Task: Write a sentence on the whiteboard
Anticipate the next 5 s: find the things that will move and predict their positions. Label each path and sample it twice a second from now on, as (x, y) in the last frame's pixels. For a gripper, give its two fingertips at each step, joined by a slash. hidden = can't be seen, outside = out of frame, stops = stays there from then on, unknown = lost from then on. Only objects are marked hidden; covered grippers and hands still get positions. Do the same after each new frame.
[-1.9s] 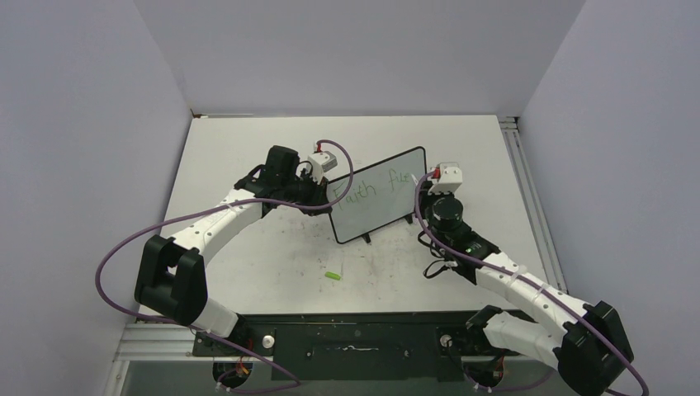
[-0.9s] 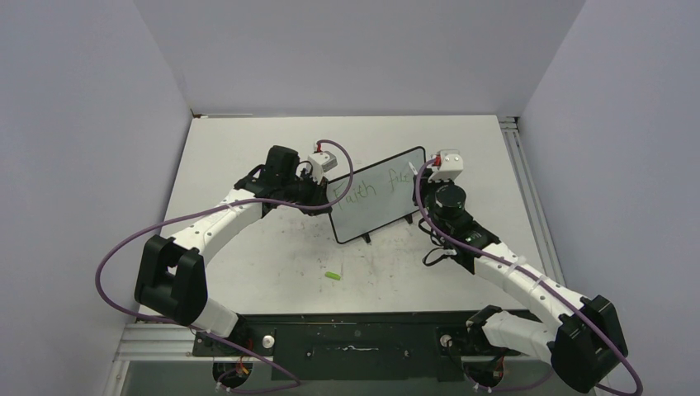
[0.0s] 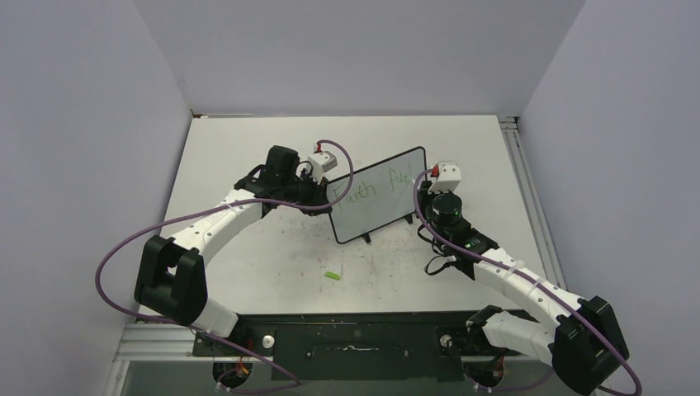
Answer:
robot's right gripper: (419, 191)/(424, 191) (421, 191)/(426, 191) (422, 191)/(426, 191) (426, 186)/(431, 186) (434, 183)/(439, 183) (428, 183)/(432, 183) stops

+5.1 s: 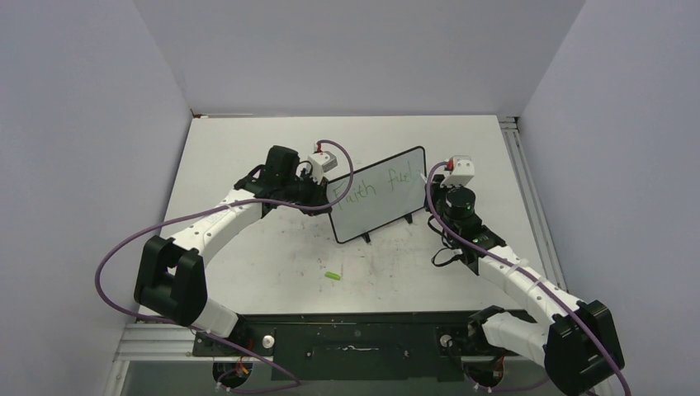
white marker pen: (430, 184) (428, 185) (432, 186) (402, 210) (372, 234) (357, 242) (357, 240) (359, 233) stops
robot's right gripper: (427, 186)/(432, 186) (424, 187)/(429, 186) (430, 186)/(435, 186) (415, 200)/(419, 200) (366, 245)/(370, 243) (357, 241)/(360, 239) (356, 240)/(360, 238) (358, 232)/(362, 230) stops

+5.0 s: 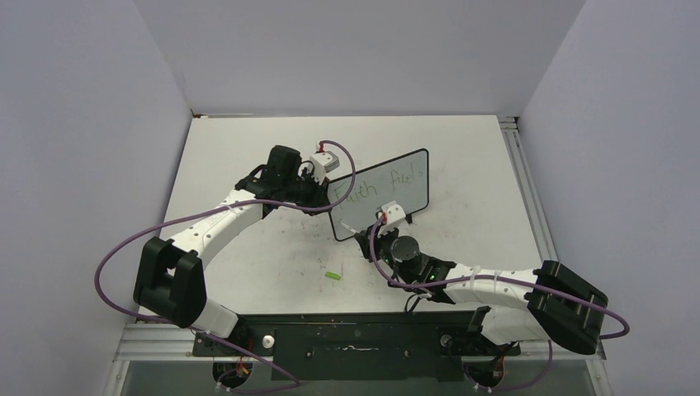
white marker pen: (357, 234) (360, 230) (361, 229) (361, 230) (362, 232) (364, 230) (362, 229) (361, 227) (365, 222) stops
robot's right gripper: (357, 233)/(361, 231) (362, 228)/(366, 227) (362, 229)/(366, 227) (361, 230)/(366, 228) (363, 231)/(367, 229) (365, 228)/(370, 227) (363, 226)/(368, 224) (359, 227)/(363, 225) (365, 219)/(370, 217) stops

